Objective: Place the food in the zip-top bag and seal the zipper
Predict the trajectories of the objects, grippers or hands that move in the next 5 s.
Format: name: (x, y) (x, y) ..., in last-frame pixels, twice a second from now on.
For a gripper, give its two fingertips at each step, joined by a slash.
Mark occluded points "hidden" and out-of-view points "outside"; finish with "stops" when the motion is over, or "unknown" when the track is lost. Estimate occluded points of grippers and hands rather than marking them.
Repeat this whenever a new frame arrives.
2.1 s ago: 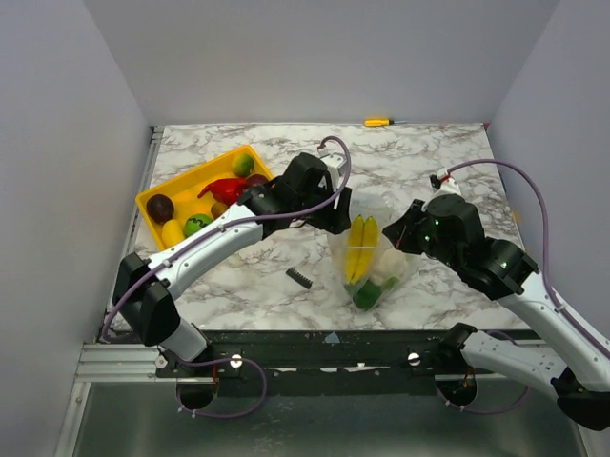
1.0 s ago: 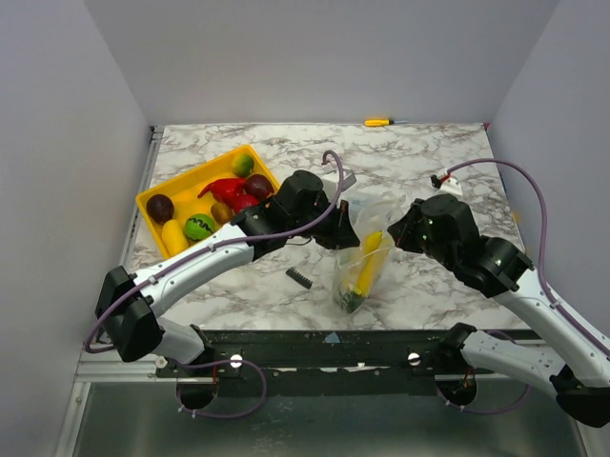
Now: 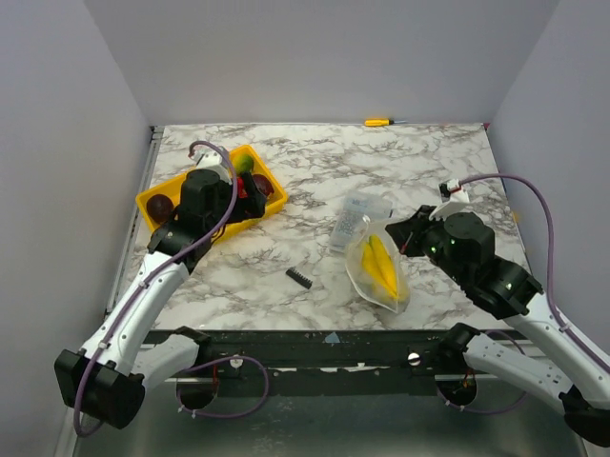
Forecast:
red bell pepper: (230, 190) (230, 190) (230, 190) (230, 190) (229, 191) (226, 193) (236, 195) (270, 200) (331, 223) (366, 247) (373, 252)
robot's left gripper: (235, 201)/(266, 197) (212, 206)/(235, 186) (215, 187)/(229, 163) (220, 197)/(228, 175) (224, 201)/(230, 177) (229, 206)/(231, 184) (221, 201)/(228, 177) (263, 213)/(280, 195) (330, 232)/(340, 235) (357, 254)/(374, 256) (357, 262)/(384, 260)

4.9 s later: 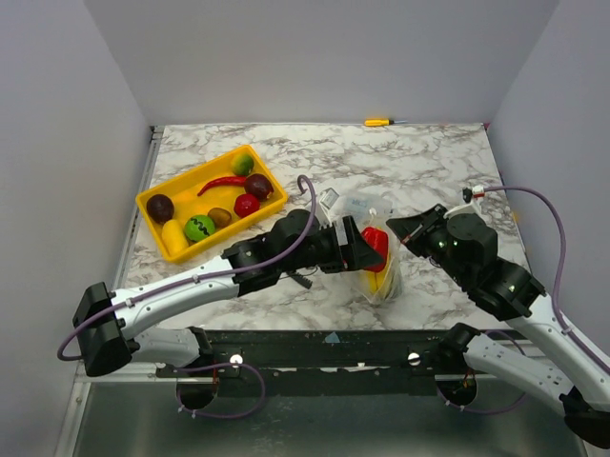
red bell pepper: (374, 249) (373, 264) (373, 266) stops
robot's left gripper: (359, 261)/(383, 259) (354, 263)/(382, 262) (306, 223)/(335, 227) (247, 219)/(278, 210) (237, 188)/(268, 179) (241, 173)/(270, 176) (247, 184)/(274, 186) (250, 188)/(276, 191) (254, 192)/(274, 195) (242, 190)/(264, 195) (245, 165)/(269, 169)

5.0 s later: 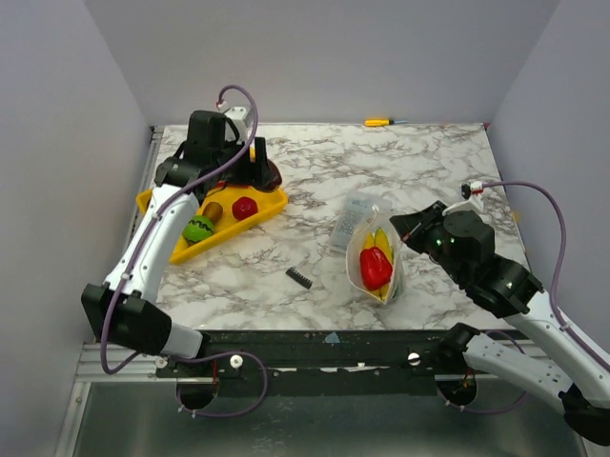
clear zip-top bag: (376, 258) (376, 258) (377, 258) (377, 259) (377, 259) (377, 259) (381, 257) (387, 254) (388, 257) (385, 261) (389, 257)
red bell pepper: (376, 268) (376, 270) (376, 272) (376, 271) (376, 273) (376, 274) (380, 274) (393, 269) (392, 269) (389, 274) (386, 268)
dark red apple: (267, 175) (331, 228) (375, 254) (383, 248) (379, 255) (377, 258) (381, 256) (390, 241) (390, 229) (391, 237) (400, 233)
yellow bananas: (378, 265) (378, 266) (379, 268) (379, 268) (379, 268) (379, 268) (382, 271) (393, 274) (393, 275) (394, 280) (405, 271)
robot's left gripper: (249, 171)/(272, 174) (315, 220)/(330, 233) (358, 244)/(374, 261) (367, 238)/(388, 254) (359, 232)/(383, 252) (343, 255)/(353, 263) (372, 268)/(372, 268) (376, 265)/(376, 265) (379, 259)/(379, 259) (375, 269)/(375, 269) (350, 248)/(366, 253)
robot's right gripper: (394, 217)/(394, 217) (393, 220)/(393, 220) (393, 220)/(393, 220) (393, 220)/(393, 220) (393, 220)/(393, 220) (393, 220)/(393, 220) (404, 217)/(404, 217) (402, 225)/(402, 225) (418, 211)/(418, 211) (416, 223)/(416, 223) (417, 221)/(417, 221)

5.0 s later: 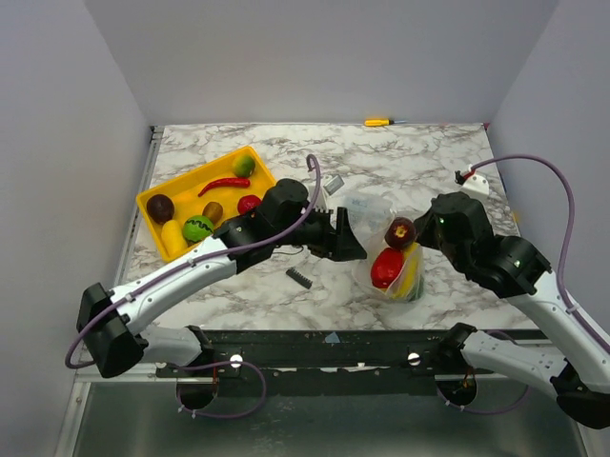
red bell pepper: (386, 268) (385, 268) (385, 268) (384, 268) (382, 267) (381, 267) (377, 266) (375, 266) stops
dark red apple: (400, 233) (399, 233) (399, 233) (398, 233) (396, 233) (395, 233) (392, 233) stops
brown kiwi: (213, 212) hidden hidden (213, 212) (212, 212) (214, 203) (267, 186) (347, 229) (384, 245) (387, 263) (393, 271)
yellow bananas: (405, 271) (404, 271) (404, 271) (403, 271) (401, 271) (400, 271) (396, 271) (395, 272) (392, 273) stops
robot's left gripper: (351, 248)/(367, 254) (246, 216)/(280, 218) (201, 213)/(235, 208) (201, 194)/(232, 200) (199, 206)/(221, 212) (203, 197)/(218, 201) (243, 165)/(258, 166) (349, 227)/(358, 232) (381, 238)/(392, 243) (366, 234)/(386, 245) (343, 247)/(357, 253)
robot's right gripper: (417, 221)/(417, 221) (416, 220)/(416, 220) (415, 219)/(415, 219) (415, 220)/(415, 220) (412, 220)/(412, 220) (409, 220)/(409, 220) (405, 220)/(405, 220) stops

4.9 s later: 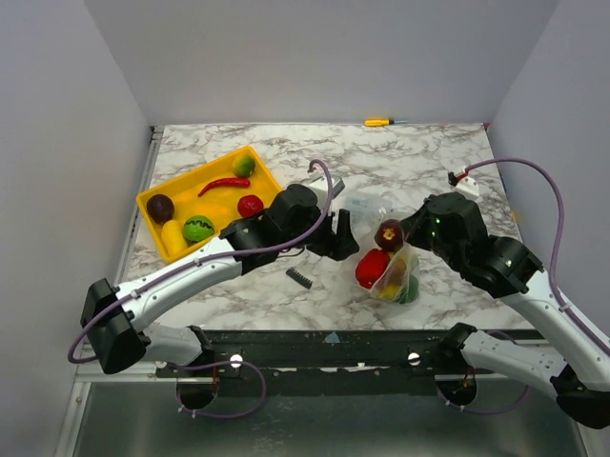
clear zip-top bag: (381, 258) (381, 254) (378, 256) (372, 255) (363, 260) (359, 261) (359, 261) (363, 264) (374, 259) (371, 260) (367, 261)
red bell pepper: (372, 268) (374, 267) (374, 268) (368, 270) (359, 274) (353, 276) (352, 279) (358, 279) (372, 273) (368, 273) (365, 274)
dark red apple: (390, 235) (381, 231) (372, 229) (371, 231) (369, 242) (366, 244) hidden (365, 246) (362, 233) (358, 239) (356, 244)
brown kiwi: (393, 271) (394, 268) (394, 268) (389, 274) (377, 285) (371, 289) (368, 290) (376, 288) (392, 274) (389, 275) (385, 277)
yellow bananas: (392, 273) (383, 277) (378, 280) (369, 280) (362, 282) (358, 284) (356, 285) (364, 286) (381, 273) (379, 277) (376, 282)
green vegetable: (407, 289) (387, 298) (379, 305) (367, 304) (350, 307) hidden hidden hidden hidden hidden hidden
robot's left gripper: (339, 239)/(359, 248) (363, 254)/(363, 254) (373, 253)/(373, 253) (363, 251)/(363, 251) (354, 256)/(354, 256) (354, 256)/(356, 257) (361, 252)/(377, 263) (364, 254)/(372, 259) (369, 257)/(369, 257) (350, 261)/(350, 261) (352, 254)/(352, 254)
robot's right gripper: (402, 222)/(402, 222) (397, 226)/(397, 226) (373, 237)/(373, 237) (378, 238)/(378, 238) (375, 225)/(382, 226) (380, 225)/(380, 225) (376, 226)/(376, 226) (371, 224)/(371, 224) (370, 212)/(370, 212) (356, 230)/(360, 229) (372, 250)/(390, 243)

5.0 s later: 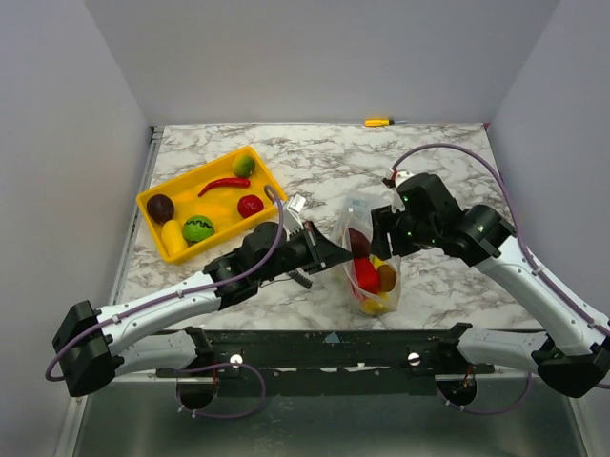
clear zip-top bag: (368, 261) (362, 267) (358, 273) (358, 273) (357, 273) (356, 264) (353, 257) (348, 260) (347, 260) (346, 261) (343, 265)
red bell pepper: (365, 274) (360, 277) (352, 280) (352, 280) (352, 280) (355, 274) (354, 269) (349, 272) (347, 273) (346, 274) (344, 281)
dark red apple: (356, 244) (343, 248) (341, 250) (341, 250) (340, 250) (339, 246) (336, 241) (333, 244) (332, 245) (331, 246) (328, 251)
brown kiwi: (386, 278) (377, 266) (372, 273) (371, 274) (368, 271) (363, 259) (361, 253) (354, 255) (352, 255) (352, 256) (351, 262)
yellow bananas: (376, 282) (374, 285) (366, 290) (365, 290) (365, 290) (369, 282) (371, 275) (367, 277) (365, 277) (364, 278) (361, 282)
green vegetable: hidden (360, 306) (354, 318) (354, 318) (353, 318) (353, 317) hidden hidden hidden hidden hidden
robot's left gripper: (352, 254)/(352, 254) (356, 251)/(356, 251) (349, 251)/(349, 251) (348, 252)/(348, 252) (347, 252)/(347, 252) (344, 251)/(344, 251) (343, 252)/(343, 252) (329, 257)/(331, 256) (299, 231)/(316, 240) (309, 218)/(317, 236) (323, 227)/(322, 236)
robot's right gripper: (371, 250)/(391, 243) (358, 247)/(358, 247) (357, 249)/(367, 245) (351, 255)/(367, 248) (352, 266)/(369, 258) (363, 227)/(363, 227) (357, 234)/(357, 234) (354, 234)/(354, 234) (353, 233)/(353, 233) (350, 236)/(350, 236) (349, 238)/(349, 238)

